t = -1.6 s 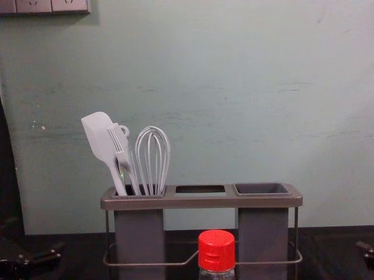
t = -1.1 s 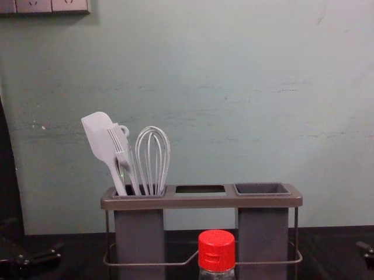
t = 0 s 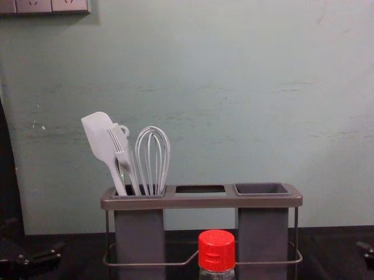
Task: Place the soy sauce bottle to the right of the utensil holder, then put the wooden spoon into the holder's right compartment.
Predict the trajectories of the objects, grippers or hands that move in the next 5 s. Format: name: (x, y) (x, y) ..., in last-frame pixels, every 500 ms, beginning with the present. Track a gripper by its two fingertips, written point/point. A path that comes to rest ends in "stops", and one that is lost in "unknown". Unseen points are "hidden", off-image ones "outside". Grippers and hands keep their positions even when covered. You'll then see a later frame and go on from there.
right gripper: (359, 245)/(373, 222) outside outside outside (278, 279)/(321, 271) (251, 279)/(304, 243) (209, 272)/(264, 239) (189, 268)/(245, 234) (179, 263)/(234, 230) (183, 258)/(226, 232) (199, 244)/(228, 227)

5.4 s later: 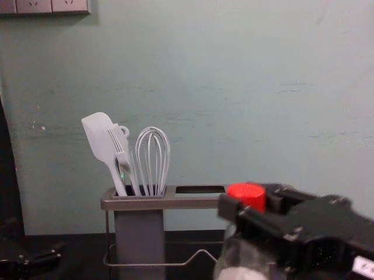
soy sauce bottle with red cap: (244, 245) (318, 242) (333, 240) (348, 239) (342, 237) (334, 235) (324, 236) stops
right gripper: (223, 205)/(257, 191) (300, 201)/(325, 187) (318, 198)/(341, 186) (336, 194)/(357, 184) (331, 191)/(350, 182) (323, 189)/(343, 180) (317, 183)/(344, 173) (319, 170)/(357, 157) (312, 179)/(357, 160) (287, 221)/(335, 196) (262, 262)/(312, 232)

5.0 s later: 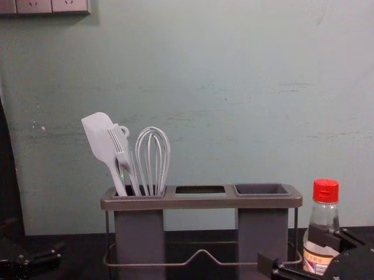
right gripper: (262, 262)/(312, 232) (263, 262)/(313, 231) (266, 279)/(317, 279) outside outside outside outside outside outside outside outside

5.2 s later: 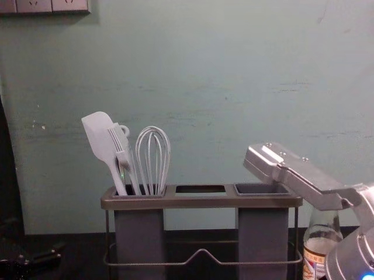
wooden spoon: hidden hidden (262, 265) (304, 226) (310, 217) (314, 210) (311, 202) (293, 160) (265, 106) (252, 85) (252, 99)
right gripper: outside (245, 279)/(286, 279) (232, 275)/(278, 245) (262, 213)/(304, 179) (268, 198)/(313, 164) (273, 185)/(320, 151) (268, 174)/(315, 140) (246, 113)/(291, 84) (226, 61)/(268, 37) (221, 43)/(264, 19) (224, 58)/(269, 38)

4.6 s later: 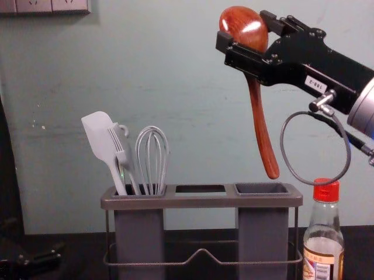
wooden spoon: (251, 82) (252, 104) (255, 138) (256, 167) (251, 178) (246, 190) stops
right gripper: (220, 41)/(264, 17) (224, 62)/(271, 43) (228, 99)/(273, 79) (232, 129)/(276, 109) (233, 131)/(279, 111) (235, 134)/(283, 112) (262, 128)/(313, 104) (300, 127)/(353, 101) outside outside outside

